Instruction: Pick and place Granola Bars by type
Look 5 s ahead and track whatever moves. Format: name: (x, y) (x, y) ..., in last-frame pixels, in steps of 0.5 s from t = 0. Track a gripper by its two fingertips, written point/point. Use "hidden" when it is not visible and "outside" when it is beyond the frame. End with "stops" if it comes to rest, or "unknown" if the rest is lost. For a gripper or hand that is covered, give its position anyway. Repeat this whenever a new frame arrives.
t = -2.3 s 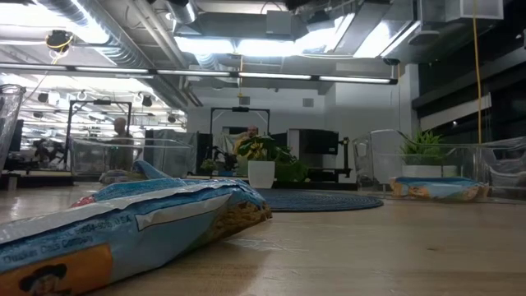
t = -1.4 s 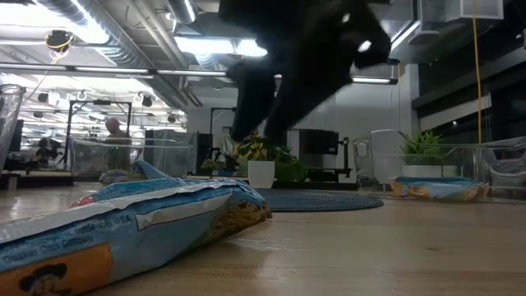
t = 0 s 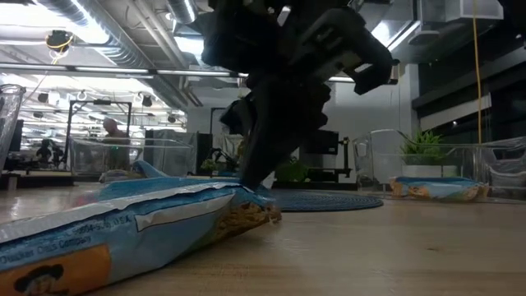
blue and red granola bar: (174, 197) (284, 167) (301, 196) (301, 196) (302, 196) (314, 172) (308, 152) (300, 147) (299, 146) (299, 147) (299, 156)
round blue woven placemat: (255, 199) (255, 199) (255, 199) (255, 199) (256, 199) (259, 194) (257, 184) (256, 182) (256, 182) (254, 192) (253, 198)
robot's right gripper: (243, 184)/(242, 184) (264, 78)/(264, 78) (295, 109)/(293, 111) (332, 158)/(303, 160) (338, 212)/(308, 204) (335, 201)/(331, 200) (325, 170)/(320, 170) stops

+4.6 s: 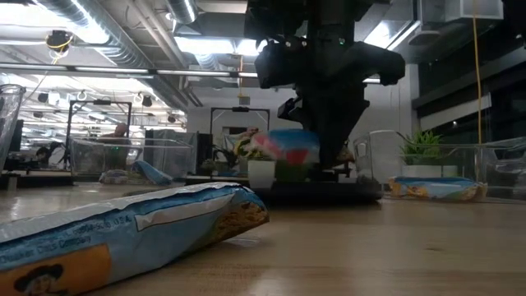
blue and red granola bar: (299, 147) (299, 159) (288, 130) (262, 64) (251, 8) (261, 2) hidden hidden hidden hidden hidden
robot's right gripper: (325, 168)/(318, 169) (322, 167)/(316, 169) (324, 162)/(321, 163) (284, 79)/(283, 80) (262, 19)/(262, 22) (250, 5)/(250, 7) outside outside outside outside outside

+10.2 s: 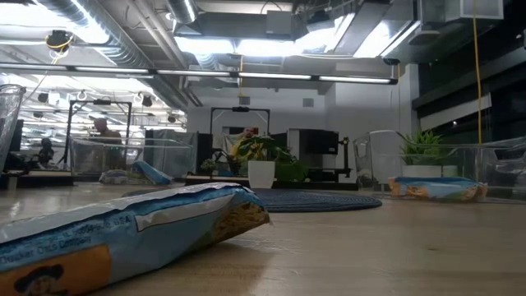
blue and orange granola bar: (110, 239) (110, 239) (110, 239) (110, 239) (110, 239) (110, 239) (143, 206) (163, 187) hidden hidden hidden
robot's right gripper: outside outside outside outside (276, 75)/(224, 87) (237, 180)/(183, 171) (224, 214)/(199, 207) (269, 96)/(267, 96) outside outside outside

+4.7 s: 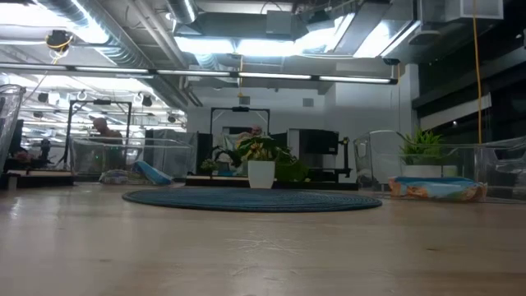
blue and orange granola bar: hidden hidden (437, 24) (436, 91) (423, 113) (417, 118) (426, 149) (435, 181) (437, 187) stops
robot's left gripper: outside outside outside outside outside outside outside outside (152, 6)/(152, 6) (134, 57)/(134, 57) (138, 76)/(138, 76)
robot's right gripper: outside outside (453, 19)/(453, 20) (455, 86)/(455, 86) (445, 111)/(445, 111) (436, 114)/(436, 115) (404, 76)/(402, 83) outside outside (384, 39)/(384, 39) (407, 51)/(407, 51)

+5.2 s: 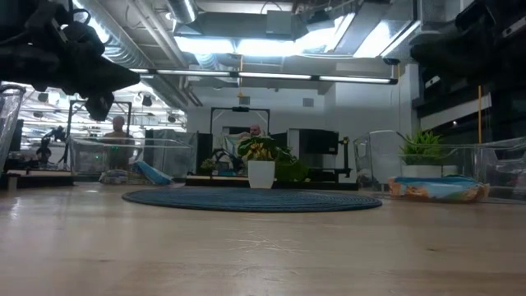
robot's right gripper: (411, 51)/(411, 51) (416, 36)/(415, 36) (430, 38)/(430, 38) (420, 61)/(420, 61) (422, 62)/(422, 62) (422, 69)/(419, 70) stops

